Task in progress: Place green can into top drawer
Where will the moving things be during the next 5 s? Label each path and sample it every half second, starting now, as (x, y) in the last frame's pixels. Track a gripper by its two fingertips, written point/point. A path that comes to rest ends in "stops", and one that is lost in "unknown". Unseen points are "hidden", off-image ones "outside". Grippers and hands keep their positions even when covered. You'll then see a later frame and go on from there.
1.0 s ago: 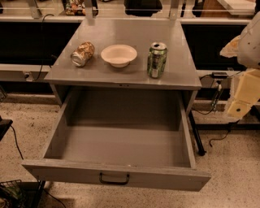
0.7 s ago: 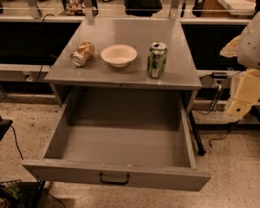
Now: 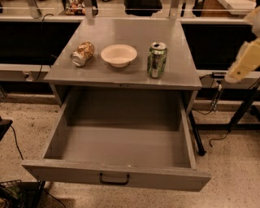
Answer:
robot gripper with yellow fingers: (229, 80)/(245, 19) (227, 70)/(247, 8) (220, 69)/(238, 9) (199, 71)/(215, 12) (183, 74)/(199, 19) (168, 78)/(186, 26) (160, 82)/(180, 37) (154, 79)/(176, 42) (147, 77)/(173, 48) (145, 67)/(164, 47) (147, 57)/(161, 47)

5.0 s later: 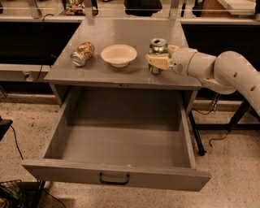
green can: (158, 56) (156, 48) (154, 54) (144, 82) (138, 101) (136, 116) (133, 132) (132, 136) (132, 140) (132, 144) (133, 147)
robot gripper with yellow fingers: (147, 57)/(161, 47) (146, 50)/(161, 38) (143, 57)/(161, 43) (134, 84)/(149, 71) (129, 104)/(142, 90) (127, 120)/(138, 106) (125, 136)/(134, 121) (124, 141)/(133, 126) (124, 146)/(132, 130) (123, 149)/(130, 128) (130, 153)/(137, 121)

